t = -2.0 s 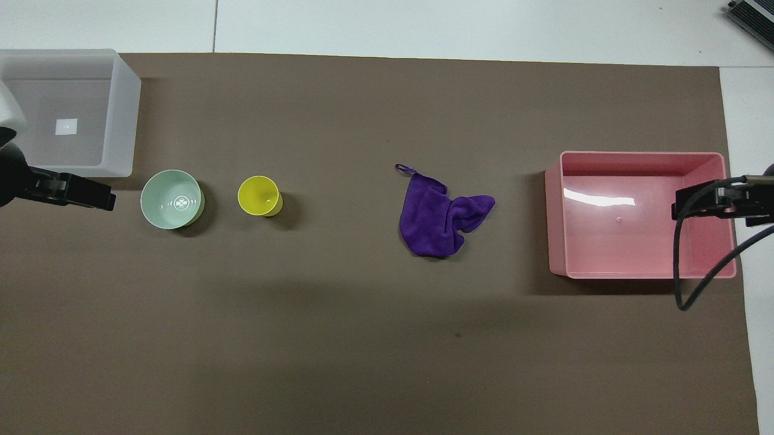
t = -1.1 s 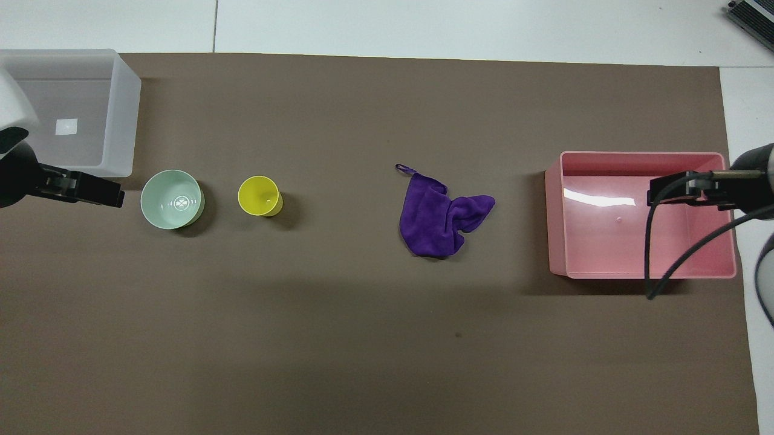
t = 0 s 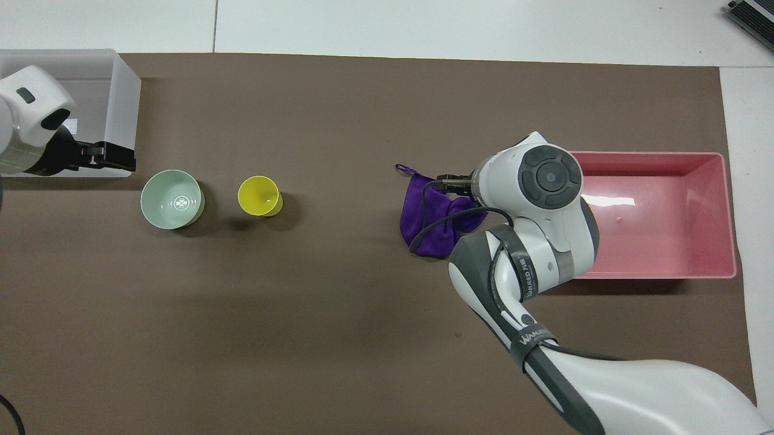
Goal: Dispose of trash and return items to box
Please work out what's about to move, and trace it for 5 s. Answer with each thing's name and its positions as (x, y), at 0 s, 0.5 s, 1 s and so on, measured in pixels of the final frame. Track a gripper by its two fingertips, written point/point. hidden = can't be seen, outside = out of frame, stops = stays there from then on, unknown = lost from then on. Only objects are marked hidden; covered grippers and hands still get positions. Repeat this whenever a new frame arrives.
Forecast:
pale green bowl: (173, 199) (173, 199) (173, 199) (167, 205) (164, 209) (149, 209) (150, 191) (103, 161) (41, 126) (42, 111) (54, 121)
purple cloth: (441, 215) (441, 215) (443, 215) (459, 217) (510, 216) (593, 226) (653, 223) (699, 225) (672, 219) (632, 219) (607, 219)
robot's left gripper: (130, 164)/(77, 163) (153, 179)/(107, 195) (160, 172)/(129, 205) (166, 168)/(149, 202) (164, 172)/(155, 192) (161, 180)/(161, 182) (155, 158)/(154, 159) (104, 122)/(103, 124) (36, 87)/(36, 89) (39, 73)/(38, 75) (54, 89)/(54, 90)
robot's right gripper: (494, 190)/(450, 186) (470, 209)/(429, 206) (450, 215)/(441, 214) (462, 207)/(457, 206) (527, 202)/(520, 200) (614, 212)/(606, 212) (674, 208)/(666, 208) (721, 213)/(713, 214) (688, 207)/(682, 207) (646, 209)/(640, 209) (646, 209)/(621, 208)

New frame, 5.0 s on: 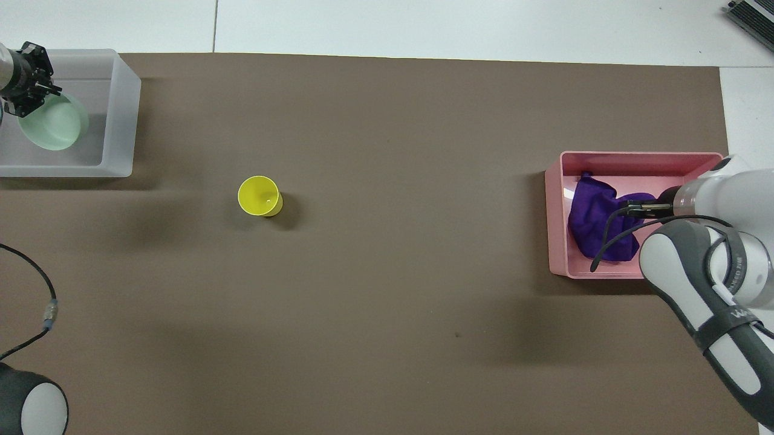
pale green bowl: (53, 121) (69, 115) (70, 118) hidden (70, 118) (70, 118) (70, 118) (70, 118) (70, 118) (70, 118) hidden
yellow cup: (260, 196) (260, 196) (260, 196) (260, 196) (260, 196) (260, 196) (260, 196) (261, 194) (260, 186) (245, 175) (164, 132)
robot's left gripper: (53, 87)/(53, 89) (58, 88)/(54, 99) (61, 54)/(37, 91) (165, 113)/(121, 138) (227, 166)/(181, 178) (247, 178)/(200, 186) (253, 182)/(208, 187) (258, 184)/(219, 188) (251, 188)/(248, 189) (232, 176)/(231, 177) (146, 136)/(144, 137)
robot's right gripper: (646, 210)/(622, 209) (656, 198)/(609, 192) (728, 201)/(669, 192) outside/(736, 202) outside/(719, 209) stops

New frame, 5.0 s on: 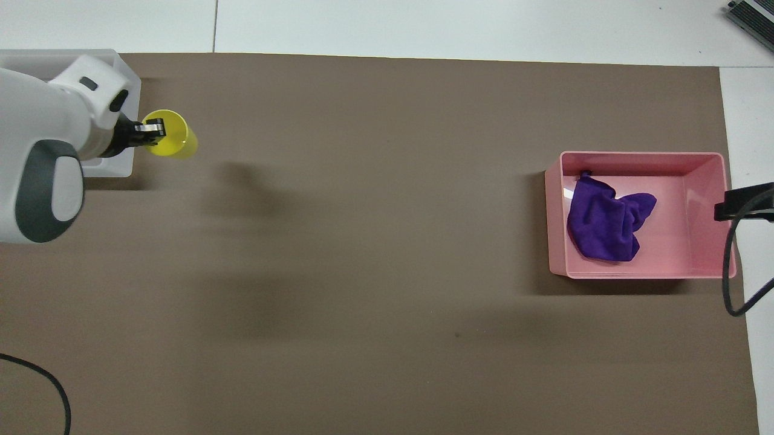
yellow cup: (171, 134) (48, 103) (21, 84) (27, 82) (45, 97) (62, 116) stops
robot's left gripper: (153, 138)/(150, 139) (28, 108)/(26, 109) outside (8, 87)/(6, 87) (29, 105)/(27, 105) (48, 114)/(31, 122) (62, 99)/(10, 107) (131, 124)/(73, 120) (121, 160)/(55, 152) (106, 190)/(38, 183) (105, 201)/(38, 194)
robot's right gripper: outside/(721, 213) outside/(712, 205) (773, 222)/(704, 212) stops

